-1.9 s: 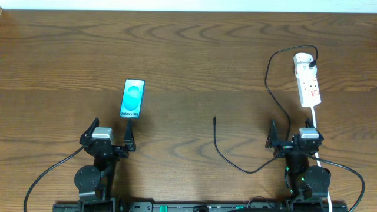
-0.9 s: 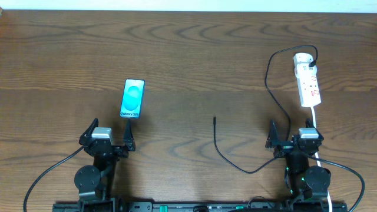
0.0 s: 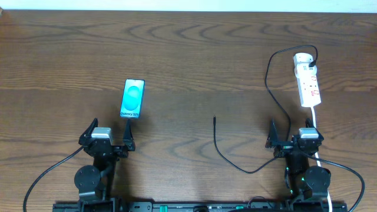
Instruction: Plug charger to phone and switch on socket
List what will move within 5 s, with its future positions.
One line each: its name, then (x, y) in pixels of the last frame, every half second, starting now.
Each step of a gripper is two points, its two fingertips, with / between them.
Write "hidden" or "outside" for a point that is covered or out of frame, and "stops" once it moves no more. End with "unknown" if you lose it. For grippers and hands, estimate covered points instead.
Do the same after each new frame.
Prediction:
robot's left gripper: (98, 120)/(129, 122) (98, 120)/(129, 122) (98, 120)/(129, 122) (91, 107)/(123, 107) (82, 59)/(116, 57) (83, 64)/(116, 61) (93, 71)/(124, 68) (105, 81)/(132, 77) (118, 82)/(144, 81) (118, 94)/(144, 93) (119, 101)/(145, 100)

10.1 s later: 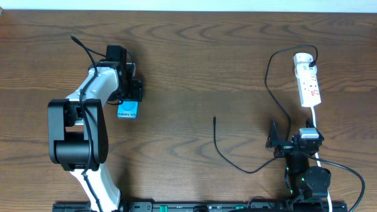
blue-screen smartphone: (129, 99) (129, 99) (129, 99) (129, 97) (129, 90) (134, 75) (150, 75) (156, 69) (156, 67) (154, 68) (138, 90)
robot's left gripper: (121, 97)/(140, 98) (122, 97)/(139, 98) (122, 97)/(139, 98) (121, 97)/(139, 98) (119, 85)/(137, 86) (125, 74)/(143, 69) (150, 81)/(157, 63) (158, 80)/(156, 55) (159, 79)/(156, 54) (157, 78)/(154, 54) (128, 103)/(134, 82)

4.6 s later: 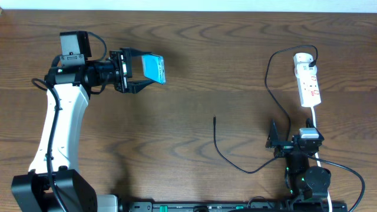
blue-screen smartphone: (153, 68) (135, 95) (120, 117) (119, 117) (119, 116) (119, 115) (119, 114) (125, 113) (126, 112) (130, 110) (135, 108)
robot's left gripper: (154, 78)/(152, 54) (121, 108)/(128, 88) (110, 126)/(119, 107) (109, 125)/(118, 106) (109, 123)/(118, 105) (109, 122)/(118, 103) (110, 122)/(118, 103) (119, 122)/(124, 103) (121, 122)/(123, 102) (126, 120)/(127, 100) (134, 118)/(132, 98)
robot's right gripper: (272, 120)/(305, 120) (272, 120)/(305, 120) (272, 120)/(305, 120) (272, 120)/(305, 120) (272, 120)/(305, 119) (258, 86)/(287, 80) (219, 59)/(227, 66) (173, 89)/(185, 94) (161, 95)/(174, 98) (149, 101)/(157, 103) (141, 104)/(152, 105)

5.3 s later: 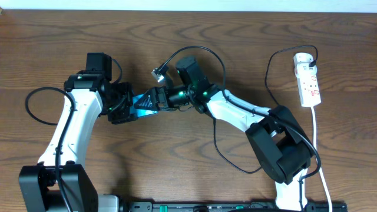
robot's right gripper: (136, 106)/(148, 107) (136, 106)/(146, 107) (138, 106)/(144, 107) (137, 107)/(143, 108) (139, 107)/(145, 108) (139, 107)/(144, 108) (137, 106)/(141, 107) (137, 108)/(140, 109) stops

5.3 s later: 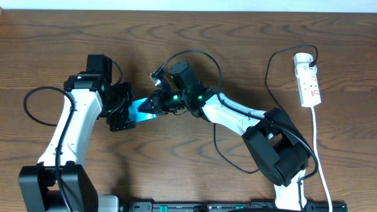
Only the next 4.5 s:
blue-screen smartphone: (137, 111) (152, 93) (167, 74) (161, 64) (150, 61) (147, 58) (145, 55) (145, 54) (146, 55) (127, 57)
robot's left gripper: (134, 126)/(133, 99) (139, 99)/(143, 71) (150, 86)/(158, 61) (150, 78)/(158, 54) (145, 67)/(151, 48) (144, 61)/(146, 50) (143, 52)/(145, 45) (143, 48)/(144, 47) (144, 48)/(144, 47) (122, 50)/(122, 49)
robot's right gripper: (140, 110)/(140, 110) (149, 104)/(149, 104) (184, 69)/(184, 69) (156, 59)/(156, 59) (153, 62)/(153, 62) (150, 58)/(150, 58) (150, 56)/(150, 56) (150, 56)/(150, 56) (147, 45)/(147, 72) (157, 51)/(163, 74)

